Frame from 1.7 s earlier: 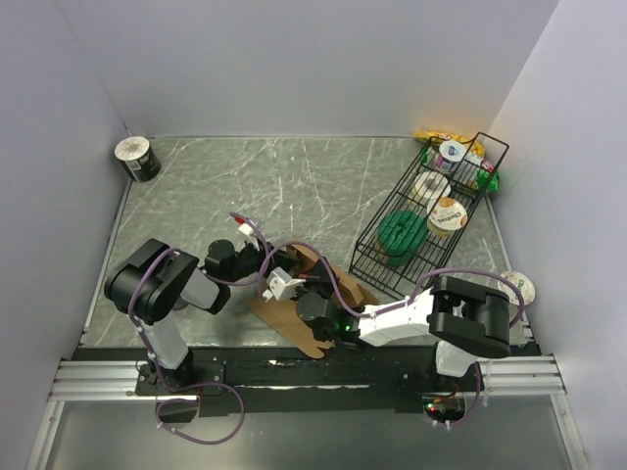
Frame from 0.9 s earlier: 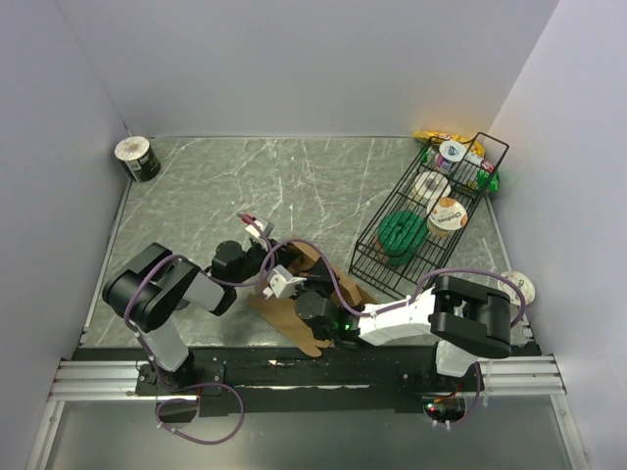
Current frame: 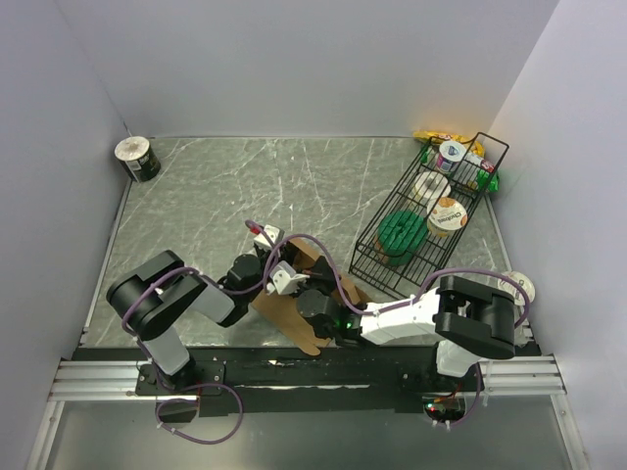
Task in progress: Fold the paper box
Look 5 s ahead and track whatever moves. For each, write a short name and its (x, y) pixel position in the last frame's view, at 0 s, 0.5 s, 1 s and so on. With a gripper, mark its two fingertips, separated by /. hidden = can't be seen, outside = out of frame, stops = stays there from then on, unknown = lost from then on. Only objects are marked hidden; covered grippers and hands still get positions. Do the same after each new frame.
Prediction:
robot's left gripper: (293, 244)/(297, 246) (289, 243)/(293, 244) (290, 242)/(294, 243) (268, 238)/(295, 243) (265, 262)/(293, 270) (261, 236)/(283, 236) (282, 237)/(298, 235) (287, 238)/(298, 236) (292, 233)/(299, 233) stops
robot's right gripper: (319, 258)/(319, 258) (317, 258)/(317, 258) (317, 258)/(317, 258) (317, 258)/(317, 258) (319, 256)/(319, 256) (319, 255)/(319, 255) (319, 255)/(319, 255) (319, 255)/(319, 255) (312, 265)/(322, 254) (300, 280)/(322, 257) (303, 272)/(330, 257)

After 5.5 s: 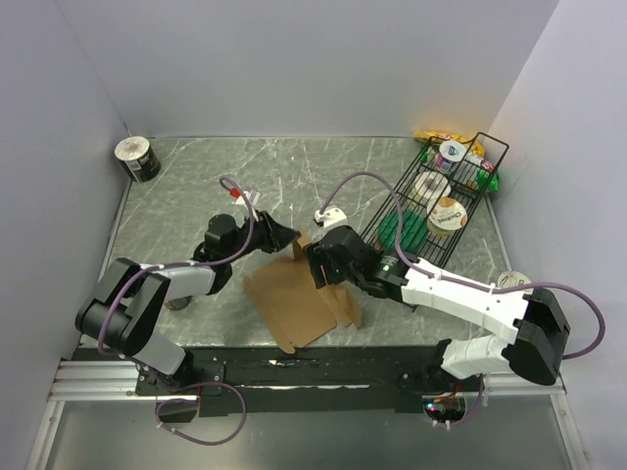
robot's left gripper: (295, 232)/(300, 233) (296, 234)/(301, 236) (289, 234)/(303, 236) (294, 228)/(306, 228) (299, 227)/(309, 226) (304, 227)/(310, 227) (305, 229)/(309, 229) (303, 231)/(307, 231) (302, 231)/(305, 232) (299, 233)/(304, 234) (267, 243)/(288, 244)
robot's right gripper: (312, 271)/(336, 260) (318, 271)/(333, 265) (325, 270)/(335, 266) (328, 270)/(338, 266) (329, 275)/(338, 270) (330, 275)/(339, 270) (330, 275)/(339, 270) (324, 273)/(341, 265) (320, 272)/(338, 264) (320, 270)/(335, 264) (318, 265)/(327, 259)

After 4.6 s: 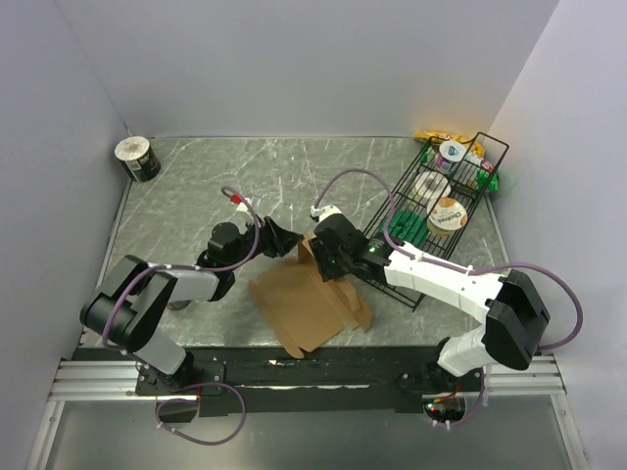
brown cardboard box: (310, 295) (303, 292) (293, 294) (292, 294) (291, 293) (291, 293) (291, 293) (291, 291) (292, 289) stops
robot's left gripper: (293, 234)/(303, 237) (261, 244)/(282, 246) (249, 256)/(271, 258) (249, 251)/(268, 253) (258, 250)/(273, 254) (259, 250)/(267, 251) stops
robot's right gripper: (321, 270)/(333, 265) (315, 263)/(324, 257) (296, 262)/(301, 254) (291, 270)/(308, 249) (319, 259)/(343, 260) (320, 266)/(340, 277) (320, 264)/(339, 276) (317, 259)/(333, 270) (319, 256)/(327, 262) (315, 252)/(332, 265) (325, 281)/(346, 290)

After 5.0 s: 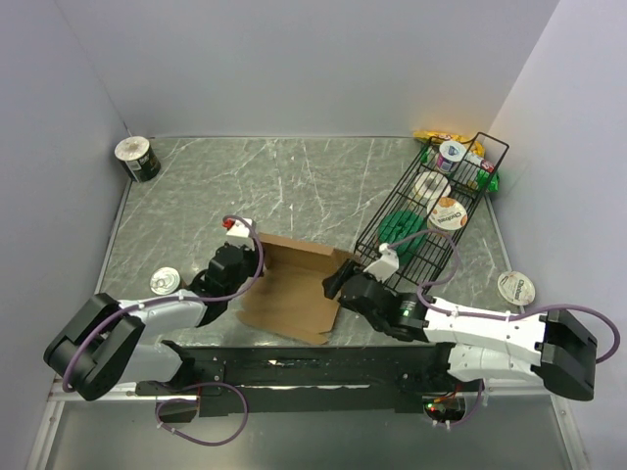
brown cardboard box: (296, 287) (293, 287) (293, 286) (292, 285) (289, 282) (291, 282) (293, 281) (286, 276) (282, 272) (283, 268) (276, 272)
black wire basket: (429, 217) (429, 215) (428, 213) (427, 210) (422, 208) stops
green round container: (402, 236) (402, 233) (400, 230) (399, 227) (392, 223) (390, 223) stops
orange and white Chobani cup: (447, 215) (447, 213) (445, 210) (443, 208) (435, 206) (433, 206) stops
robot's left gripper: (261, 250)/(264, 250) (261, 249)/(265, 249) (261, 250)/(265, 251) (261, 251)/(265, 251) (257, 249)/(261, 250) (256, 249)/(259, 250) (258, 250)/(261, 250) (248, 255)/(252, 255) (236, 259)/(239, 258) (232, 261)/(235, 260) (226, 261)/(229, 260)
robot's right gripper: (325, 281)/(346, 290) (338, 288)/(359, 296) (337, 283)/(355, 289) (335, 273)/(349, 278) (335, 273)/(343, 275) (336, 275)/(344, 277) (339, 279)/(354, 281) (302, 277)/(328, 277) (303, 266)/(326, 265) (301, 253)/(322, 252) (298, 249)/(321, 248)

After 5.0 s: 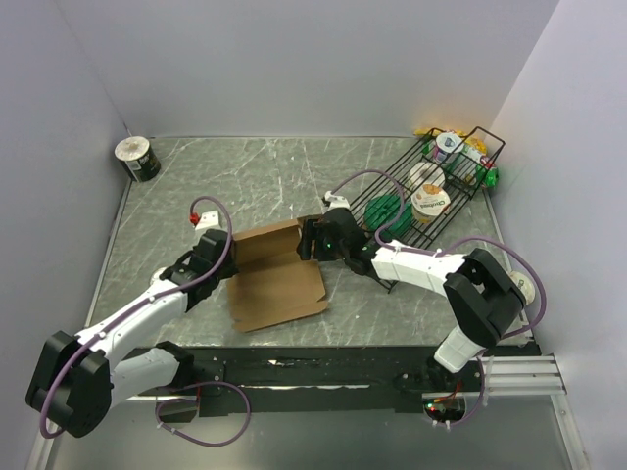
brown cardboard box: (276, 272) (274, 267) (279, 268) (284, 273) (284, 274) (285, 274) (284, 273) (283, 272) (285, 274) (290, 280) (293, 279)
black wire basket: (419, 206) (422, 203) (451, 200) (451, 209) (432, 220) (432, 223) (431, 224) (430, 225) (445, 221) stops
green round container: (387, 219) (390, 216) (422, 226) (424, 240) (399, 243) (401, 246) (401, 246) (404, 247) (424, 246) stops
orange and white Chobani cup: (429, 203) (432, 200) (465, 201) (466, 214) (443, 220) (444, 222) (444, 222) (446, 222) (465, 218) stops
white yogurt cup: (425, 178) (427, 176) (440, 177) (435, 188) (419, 192) (419, 194) (420, 194) (421, 193) (428, 192) stops
small purple yogurt cup: (446, 147) (448, 144) (457, 143) (452, 153) (436, 158) (437, 160) (437, 160) (437, 159) (441, 157) stops
robot's left gripper: (226, 262)/(229, 261) (222, 256)/(225, 256) (228, 256)/(231, 256) (234, 259)/(236, 259) (234, 259)/(237, 259) (237, 261)/(239, 261) (237, 261)/(239, 260) (235, 258)/(237, 257) (235, 258)/(238, 258) (245, 264)/(247, 263) (246, 264)/(248, 264)
robot's right gripper: (299, 249)/(321, 248) (306, 248)/(329, 247) (343, 263)/(367, 265) (357, 286)/(383, 286) (322, 294)/(348, 290) (324, 319)/(350, 313) (293, 303)/(318, 294) (310, 263)/(336, 260) (348, 273)/(375, 274) (328, 271)/(351, 272) (320, 265)/(340, 266)

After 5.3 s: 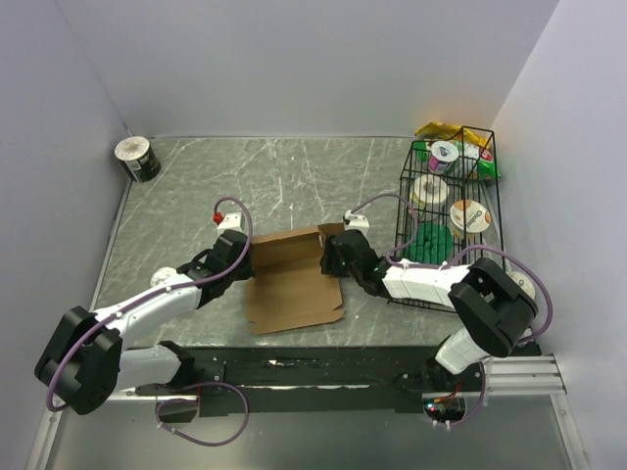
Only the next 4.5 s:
robot's left gripper: (246, 264)/(248, 264) (247, 263)/(249, 263) (249, 262)/(251, 262) (250, 262)/(251, 261) (247, 254)/(248, 254) (246, 254)/(248, 253) (245, 253)/(247, 253) (247, 255)/(249, 255) (249, 257)/(251, 257) (259, 253)/(261, 253)
robot's right gripper: (322, 261)/(339, 262) (326, 261)/(340, 260) (318, 259)/(326, 258) (311, 265)/(330, 262) (325, 277)/(348, 267) (357, 218)/(380, 221) (342, 234)/(364, 236) (325, 246)/(346, 243) (329, 260)/(348, 253) (342, 266)/(361, 255)

